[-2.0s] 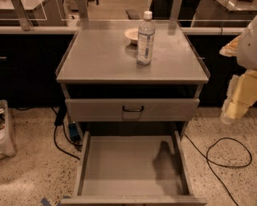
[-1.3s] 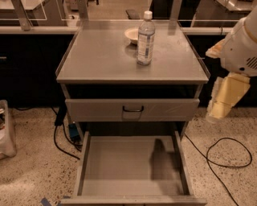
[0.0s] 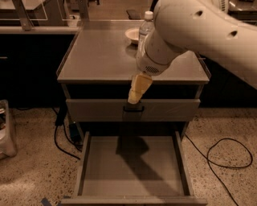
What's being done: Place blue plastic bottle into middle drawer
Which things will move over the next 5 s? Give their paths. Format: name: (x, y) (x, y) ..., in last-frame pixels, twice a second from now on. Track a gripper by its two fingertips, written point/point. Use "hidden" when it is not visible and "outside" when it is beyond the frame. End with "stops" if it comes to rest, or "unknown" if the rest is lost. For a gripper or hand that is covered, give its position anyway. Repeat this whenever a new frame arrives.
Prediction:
robot gripper with yellow fingers: (132, 102)/(141, 46) (135, 95)/(144, 41) (136, 88)/(147, 35) (138, 74)/(151, 25) (137, 63)/(154, 19) (134, 59)/(155, 16) (132, 59)/(156, 15) (126, 60)/(155, 15) (124, 57)/(154, 13) (123, 54)/(155, 12) (125, 52)/(157, 12)

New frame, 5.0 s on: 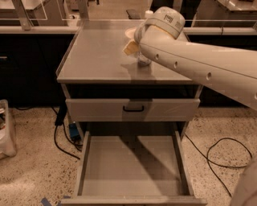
robot gripper with yellow fingers: (125, 52)/(157, 12) (119, 44)/(155, 9) (117, 42)/(160, 8) (124, 37)/(167, 6) (134, 31)/(172, 3) (146, 23)/(177, 1) (156, 17)/(177, 0) (151, 15)/(169, 0) (147, 12)/(161, 1) (146, 9)/(159, 0) (145, 6)/(156, 0)

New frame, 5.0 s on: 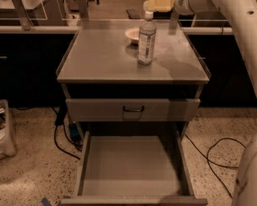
clear plastic bottle with blue label: (147, 40) (147, 40) (147, 40) (147, 40) (148, 39) (149, 38) (149, 37) (149, 37) (148, 37) (150, 28) (151, 14)
robot gripper with yellow fingers: (145, 6)/(156, 0) (145, 11)/(156, 3) (145, 16)/(156, 6) (136, 29)/(147, 16) (136, 34)/(144, 22) (139, 35)/(144, 26) (141, 35)/(144, 29) (141, 35)/(144, 29) (140, 35)/(143, 29) (140, 26)/(144, 19) (139, 7)/(144, 1)

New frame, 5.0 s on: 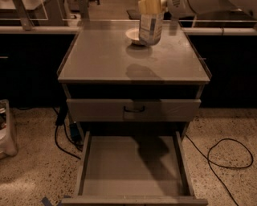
clear plastic bottle with blue label: (151, 14) (143, 28) (143, 34) (149, 56) (155, 85) (154, 96) (152, 115) (145, 130) (143, 133) (142, 143) (143, 148)
robot gripper with yellow fingers: (139, 7)/(144, 1) (129, 28)/(133, 19) (128, 35)/(133, 26) (136, 59)/(140, 50) (143, 88)/(147, 80) (143, 98)/(148, 90) (142, 118)/(149, 110) (135, 133)/(145, 123) (133, 136)/(145, 125) (133, 146)/(147, 135) (134, 151)/(149, 140)

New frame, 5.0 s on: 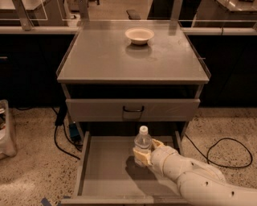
clear plastic bottle with blue label: (143, 148) (139, 151) (137, 154) (136, 156) (137, 157) (139, 159) (139, 160) (140, 160) (140, 160) (141, 161) (142, 162)
robot gripper with yellow fingers: (134, 151)/(149, 140) (131, 154)/(147, 143) (128, 157)/(145, 147) (128, 158)/(145, 149) (129, 159)/(146, 150) (130, 160)/(147, 153) (131, 162)/(147, 155) (131, 162)/(148, 155) (132, 162)/(149, 156) (126, 169)/(155, 155) (122, 173)/(158, 153)

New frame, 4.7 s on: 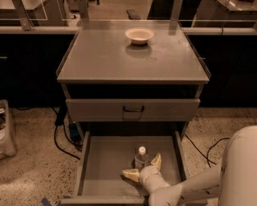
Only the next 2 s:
robot gripper with yellow fingers: (122, 172)/(159, 154) (121, 173)/(158, 153) (124, 169)/(162, 145) (129, 161)/(169, 133) (135, 153)/(177, 120)

